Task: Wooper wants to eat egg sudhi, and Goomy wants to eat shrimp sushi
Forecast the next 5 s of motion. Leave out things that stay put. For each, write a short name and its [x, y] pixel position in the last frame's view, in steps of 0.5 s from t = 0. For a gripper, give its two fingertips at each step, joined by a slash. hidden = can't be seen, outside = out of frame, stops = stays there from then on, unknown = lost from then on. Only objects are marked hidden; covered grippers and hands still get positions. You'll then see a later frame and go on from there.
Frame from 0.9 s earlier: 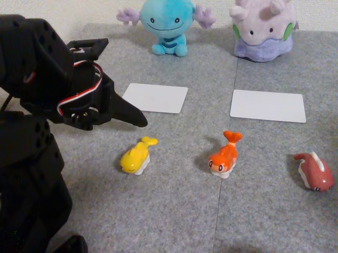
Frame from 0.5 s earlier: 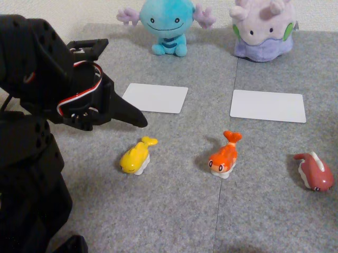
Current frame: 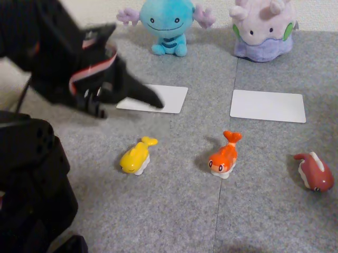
yellow fish sushi toy: [137, 157] [137, 157] [138, 157] [142, 156] [140, 114] [140, 78] [151, 94] stops
orange fish sushi toy: [225, 157] [225, 157] [225, 157] [225, 157] [225, 157] [225, 157] [225, 157] [225, 157] [225, 157] [225, 157] [220, 150]
gripper: [106, 127]/[142, 121] [105, 137]/[147, 130] [118, 179]/[152, 178] [137, 175]/[148, 174] [141, 141]/[145, 141] [143, 91]/[147, 91] [150, 111]/[171, 111] [139, 62]/[176, 60] [185, 90]/[234, 92] [201, 169]/[243, 177] [213, 168]/[220, 170]

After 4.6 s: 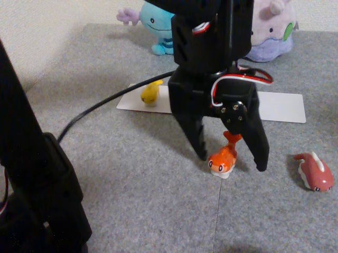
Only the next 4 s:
orange fish sushi toy: [225, 157] [219, 149] [212, 141] [233, 124] [254, 107] [267, 97] [268, 97] stops
gripper: [209, 167]/[244, 174] [213, 170]/[219, 172] [209, 138]/[216, 140] [235, 50]/[241, 50] [250, 100]/[255, 100] [269, 105]/[277, 105] [264, 105]/[292, 106] [220, 36]/[248, 36] outside

